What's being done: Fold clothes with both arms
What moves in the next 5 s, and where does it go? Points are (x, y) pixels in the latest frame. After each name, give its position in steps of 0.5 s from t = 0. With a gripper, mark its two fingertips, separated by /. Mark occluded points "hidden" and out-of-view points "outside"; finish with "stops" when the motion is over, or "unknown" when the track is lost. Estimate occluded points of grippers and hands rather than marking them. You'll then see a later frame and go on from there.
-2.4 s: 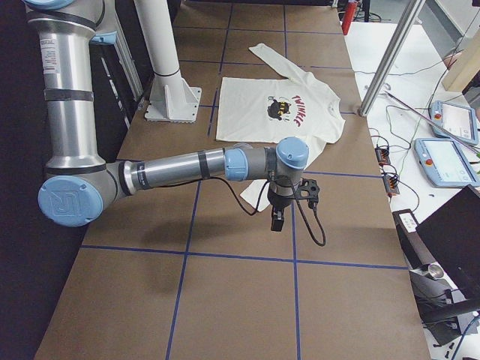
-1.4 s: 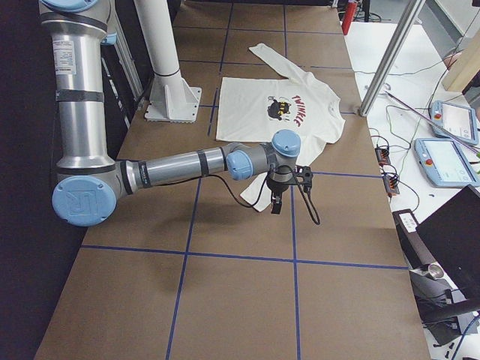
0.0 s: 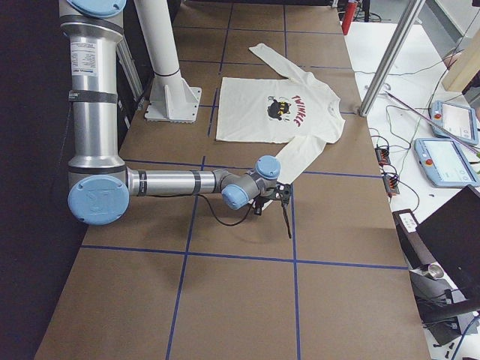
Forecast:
cream long-sleeved shirt: (282, 117) (282, 117) (282, 117) (282, 117) (282, 115) (281, 109) (280, 106) stops
robot's left gripper: outside outside outside outside outside outside outside outside (276, 15)/(273, 19) (266, 33)/(265, 38) (266, 37)/(265, 43)
robot's right gripper: (259, 205)/(258, 211) (260, 205)/(258, 212) (262, 205)/(260, 216) (263, 205)/(263, 205) (275, 161)/(275, 161) (294, 94)/(294, 94) (284, 66)/(284, 66) (286, 59)/(284, 67) (300, 70)/(294, 85) (300, 102)/(296, 119) (299, 106)/(294, 124)

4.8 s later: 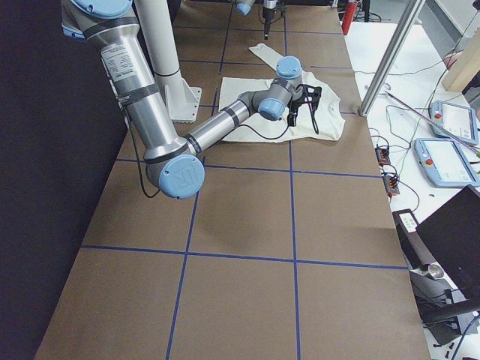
robot's left gripper: (267, 36)/(265, 41) (264, 41)/(263, 46) (262, 44)/(261, 48) (261, 44)/(260, 48) (261, 47)/(261, 47) (271, 50)/(271, 50) (280, 92)/(280, 92) (278, 118)/(279, 120) (284, 98)/(287, 101) (266, 65)/(267, 66) (262, 60)/(263, 61)
robot's right gripper: (299, 107)/(295, 125) (298, 104)/(293, 122) (297, 101)/(293, 119) (297, 97)/(292, 116) (296, 96)/(290, 116) (296, 105)/(290, 125) (293, 121)/(289, 141) (290, 123)/(285, 143) (276, 119)/(272, 138) (243, 114)/(237, 129) (227, 124)/(220, 137)

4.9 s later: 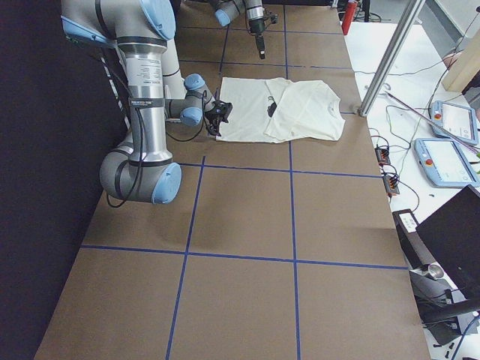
robot's left gripper: (262, 60)/(263, 61) (262, 60)/(263, 61) (262, 60)/(263, 61) (260, 60)/(262, 61) (237, 72)/(240, 75) (227, 71)/(230, 77) (226, 73)/(228, 79) (225, 75)/(227, 81) (225, 76)/(226, 81) stops
robot's right gripper: (228, 123)/(221, 135) (224, 130)/(218, 140) (221, 134)/(217, 141) (218, 135)/(218, 135) (220, 124)/(220, 124) stops

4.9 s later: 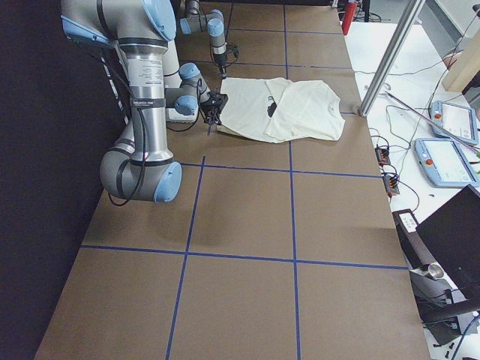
cream long-sleeved shirt: (280, 109) (285, 109) (290, 109) (296, 109) (303, 108) stops
robot's left gripper: (224, 79)/(225, 81) (223, 75)/(223, 75) (239, 61)/(239, 62) (282, 60)/(282, 60) (305, 64)/(305, 64) (311, 69)/(312, 69) (311, 68)/(313, 70) (315, 64)/(318, 66) stops
robot's right gripper: (220, 124)/(220, 125) (221, 121)/(221, 121) (240, 113)/(240, 113) (288, 119)/(288, 120) (320, 127)/(320, 128) (326, 134)/(326, 134) (325, 129)/(325, 131) (318, 128)/(315, 134) (287, 132)/(282, 141) (282, 133)/(275, 143) (285, 134)/(277, 143)

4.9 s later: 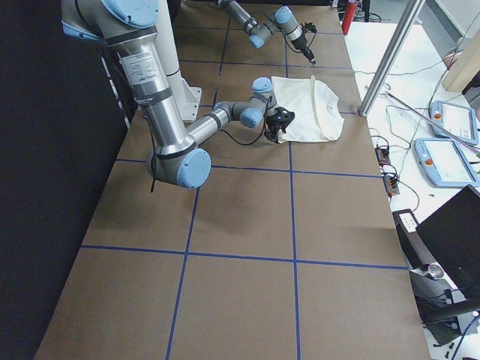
cream long-sleeved shirt: (306, 110) (306, 110) (298, 112) (274, 121) (250, 129) (245, 131) (245, 131) (245, 131) (245, 131) (245, 131) (261, 119)
robot's left gripper: (312, 63)/(314, 65) (312, 64)/(314, 66) (312, 64)/(314, 66) (311, 64)/(313, 66) (293, 69)/(295, 69) (272, 73)/(275, 73) (253, 85)/(260, 87) (248, 89)/(255, 93) (249, 91)/(255, 95) (252, 94)/(255, 96) (270, 86)/(270, 86)
robot's right gripper: (284, 133)/(277, 142) (286, 136)/(280, 143) (276, 133)/(276, 134) (226, 127)/(226, 127) (201, 124)/(200, 127) (232, 107)/(225, 120) (267, 105)/(259, 121) (278, 107)/(269, 123) stops

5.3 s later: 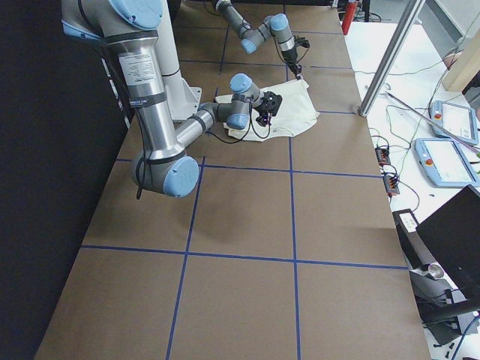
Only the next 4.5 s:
cream long-sleeved shirt: (271, 111) (277, 110) (283, 110) stops
robot's left gripper: (297, 81)/(298, 81) (322, 82)/(322, 83) (312, 76)/(316, 77) (299, 66)/(303, 68) stops
robot's right gripper: (277, 107)/(270, 124) (276, 104)/(270, 121) (275, 95)/(269, 111) (264, 95)/(261, 108) (255, 104)/(255, 113) (246, 111)/(247, 119) (244, 125)/(246, 133) (248, 114)/(246, 124) stops

